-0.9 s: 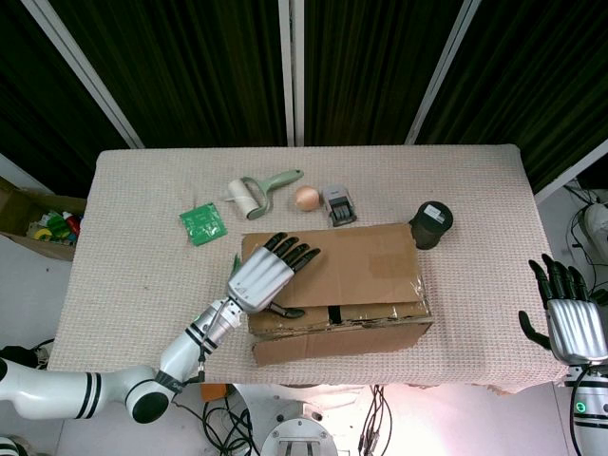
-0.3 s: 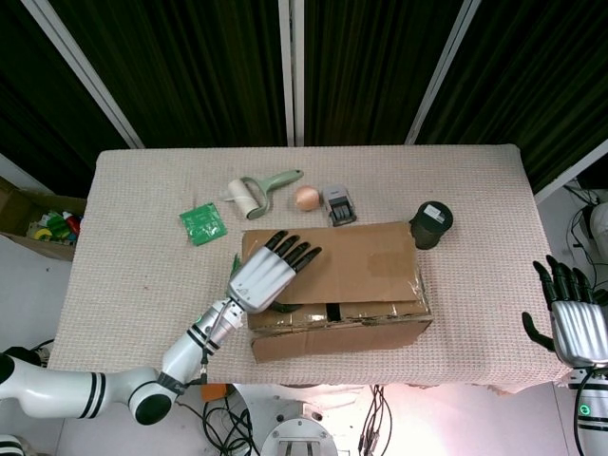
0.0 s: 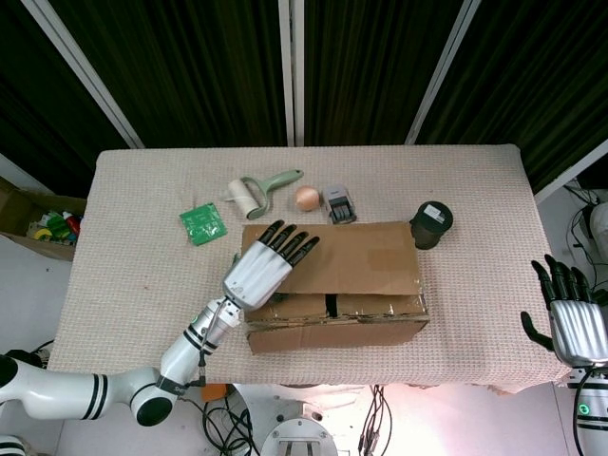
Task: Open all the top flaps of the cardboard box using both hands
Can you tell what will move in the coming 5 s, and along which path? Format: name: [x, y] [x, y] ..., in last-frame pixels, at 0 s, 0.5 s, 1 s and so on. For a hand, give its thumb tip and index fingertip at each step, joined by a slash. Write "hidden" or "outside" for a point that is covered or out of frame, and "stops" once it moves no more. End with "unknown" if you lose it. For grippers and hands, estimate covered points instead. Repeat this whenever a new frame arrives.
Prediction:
brown cardboard box: [333, 286] [333, 285] [334, 256] [332, 264] [332, 268] [332, 268] [332, 268] [333, 268] [338, 269] [341, 270] [343, 269]
left robot hand: [293, 292]/[318, 238] [290, 251]/[315, 208] [282, 193]/[297, 142] [274, 215]/[264, 146] [181, 246]/[157, 180] [115, 265]/[82, 206] [101, 271]/[66, 213] [100, 271]/[65, 213] [104, 271]/[71, 212] [112, 272]/[79, 212] [125, 273]/[97, 213]
right robot hand: [523, 313]/[533, 261] [522, 313]/[531, 261] [523, 313]/[533, 261] [514, 312]/[522, 260] [453, 300]/[433, 259] [391, 300]/[358, 273] [363, 305]/[332, 285] [359, 305]/[328, 285] [369, 298]/[343, 279] [398, 294]/[373, 279] [436, 281]/[401, 266]

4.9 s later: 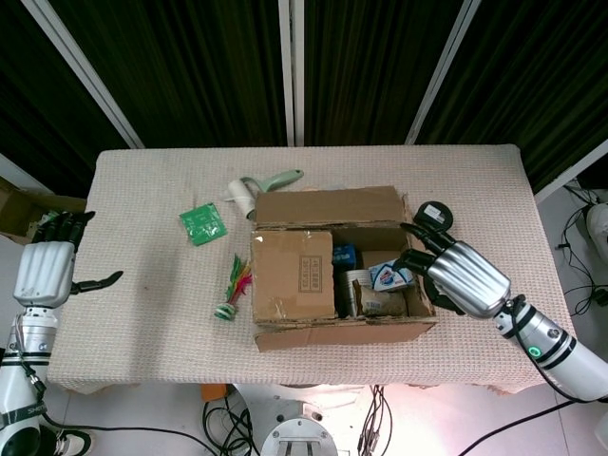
brown cardboard box: [341, 270] [351, 268] [366, 269] [342, 270] [342, 270] [341, 270] [339, 269] [339, 269] [339, 269] [333, 269] [328, 270]
left robot hand: [123, 273]/[94, 213] [134, 276]/[109, 216] [140, 277]/[115, 217] [234, 307]/[241, 241] [298, 320]/[307, 265] [348, 331]/[356, 284] [339, 332]/[341, 285] [331, 327]/[328, 278] [303, 310]/[290, 264] [240, 277]/[219, 247] [153, 276]/[133, 232]
right robot hand: [427, 282]/[393, 269] [472, 275]/[432, 254] [520, 270]/[493, 268] [545, 266]/[505, 218] [556, 266]/[515, 217] [565, 266]/[522, 217] [562, 268]/[520, 219] [555, 268]/[511, 219] [540, 271]/[495, 223] [528, 277]/[485, 230] [536, 293]/[511, 247]

